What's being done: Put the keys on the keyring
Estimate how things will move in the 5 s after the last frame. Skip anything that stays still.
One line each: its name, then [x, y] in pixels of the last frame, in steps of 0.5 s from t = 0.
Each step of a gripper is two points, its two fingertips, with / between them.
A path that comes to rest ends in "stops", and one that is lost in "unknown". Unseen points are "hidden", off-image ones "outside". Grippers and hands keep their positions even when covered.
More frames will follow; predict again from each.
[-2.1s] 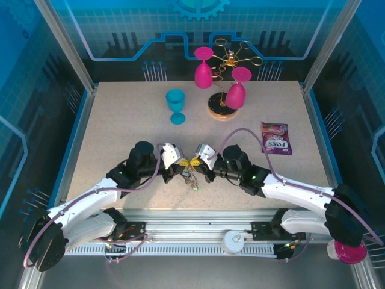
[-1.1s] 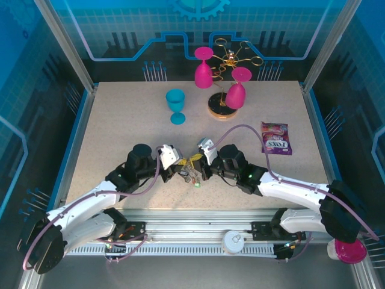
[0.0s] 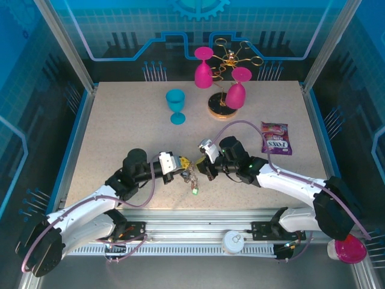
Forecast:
robot's right gripper: [196, 165]/[196, 165] [202, 163]/[206, 155] [197, 171]/[198, 165] [196, 170]/[197, 163] [198, 172]/[198, 166] [194, 169]/[194, 168] [192, 169]/[192, 168] [192, 168]/[193, 163] [191, 168]/[191, 167] stops

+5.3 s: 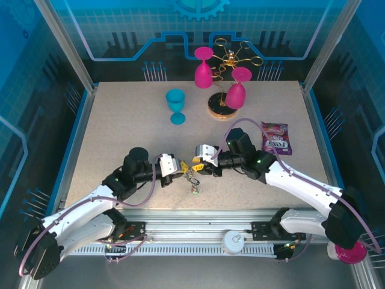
robot's left gripper: [188, 168]/[188, 168] [188, 166]/[189, 166] [188, 166]/[188, 166] [190, 164]/[190, 164] [190, 163]/[190, 163] [190, 162]/[190, 162] [187, 159]/[188, 163] [188, 164]/[188, 164] stops

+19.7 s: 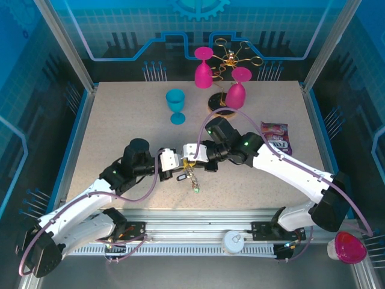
keyring with tagged keys: [189, 176] [188, 175] [191, 177] [191, 177] [191, 176] [191, 175] [191, 174] [192, 174] [194, 172] [196, 168] [198, 166]
robot's left gripper: [187, 162]/[188, 163] [187, 163]/[187, 163] [189, 164]/[189, 164] [188, 161]/[189, 164] [188, 162]/[188, 163] [187, 163]/[187, 163] [187, 161]/[188, 161] [188, 160]/[188, 160] [186, 161]/[186, 161] [186, 157]/[187, 159] [163, 137]/[177, 153]
robot's right gripper: [190, 164]/[190, 163] [196, 169]/[196, 160] [193, 166]/[193, 160] [193, 164]/[193, 164] [191, 164]/[191, 163] [197, 169]/[198, 160] [192, 171]/[193, 161] [191, 164]/[191, 161] [194, 160]/[194, 159] [195, 158]/[195, 157] [187, 147]/[187, 146]

